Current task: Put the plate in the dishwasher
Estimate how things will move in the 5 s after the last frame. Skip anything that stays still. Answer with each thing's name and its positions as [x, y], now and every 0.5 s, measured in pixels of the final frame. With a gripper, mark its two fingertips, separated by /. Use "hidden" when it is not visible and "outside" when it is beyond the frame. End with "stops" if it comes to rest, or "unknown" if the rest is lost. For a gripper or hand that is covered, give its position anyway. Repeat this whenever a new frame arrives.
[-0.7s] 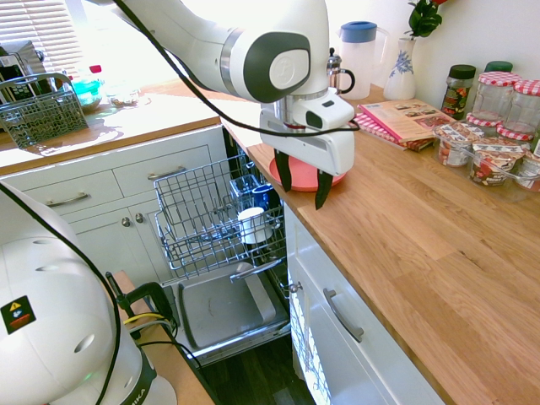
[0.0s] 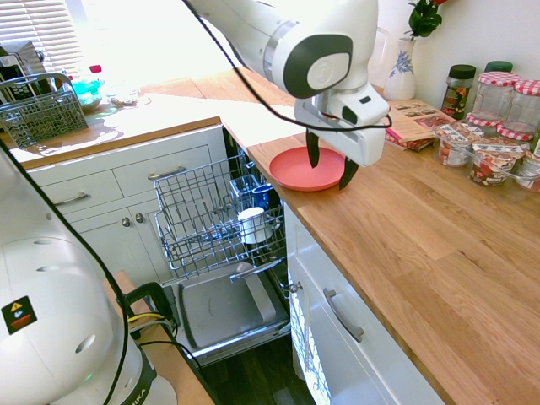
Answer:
red plate: [309, 169] [309, 169] [308, 168] [305, 166] [301, 157] [286, 142] [247, 142] [207, 142] [192, 155] [184, 183] [172, 202]
robot gripper: [315, 167]/[341, 189] [318, 167]/[340, 188] [322, 167]/[339, 187] [326, 172]/[334, 183] [328, 163]/[331, 169] [311, 138]/[314, 144] [259, 128]/[265, 132] [207, 117]/[215, 119] [184, 127]/[192, 125] [179, 155]/[184, 153] [168, 174]/[174, 174]

